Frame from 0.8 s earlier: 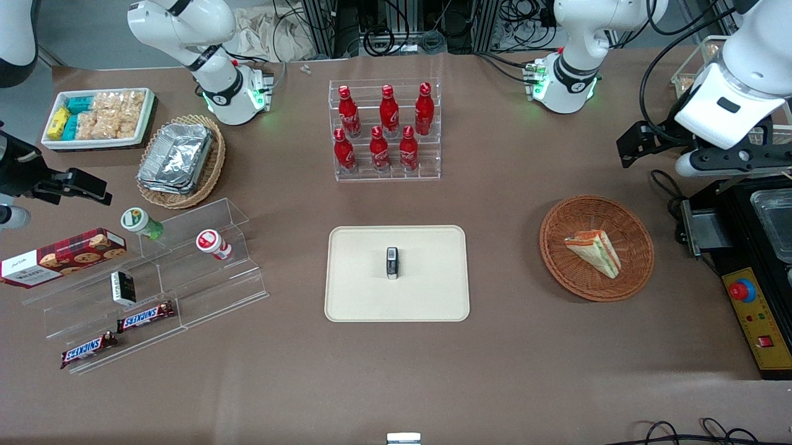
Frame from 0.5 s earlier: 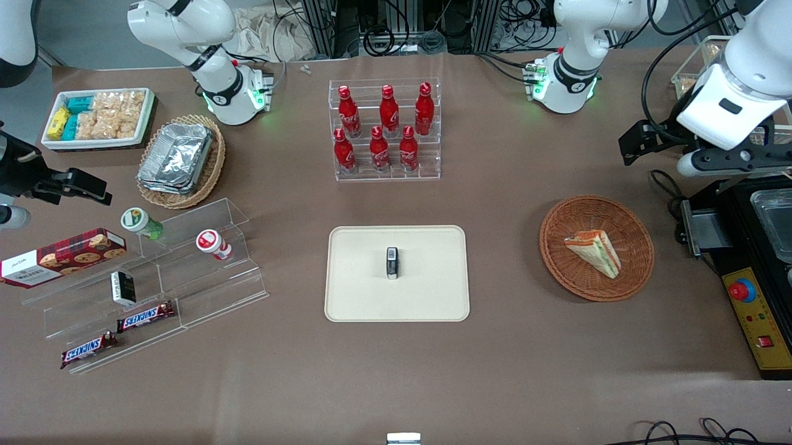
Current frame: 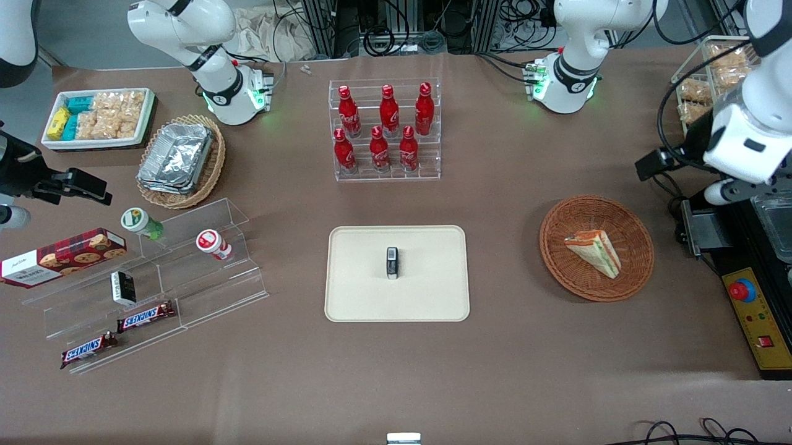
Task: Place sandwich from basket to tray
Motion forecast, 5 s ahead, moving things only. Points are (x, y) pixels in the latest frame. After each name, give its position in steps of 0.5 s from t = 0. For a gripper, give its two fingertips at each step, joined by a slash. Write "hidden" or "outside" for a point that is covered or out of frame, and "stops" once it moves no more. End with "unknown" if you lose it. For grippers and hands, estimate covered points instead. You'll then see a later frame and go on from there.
triangular sandwich: (595, 252) (595, 252) (595, 252) (595, 252) (598, 244) (590, 233) (521, 227) (471, 253) (454, 264) stops
gripper: (640, 178)/(688, 165) (619, 227)/(649, 202) (596, 239)/(618, 214) (596, 252)/(616, 228) (592, 254)/(602, 242) (596, 228)/(604, 221) (511, 209)/(520, 209) (465, 236)/(472, 238) (449, 253)/(456, 254) (440, 258)/(458, 259) (433, 240)/(472, 239)

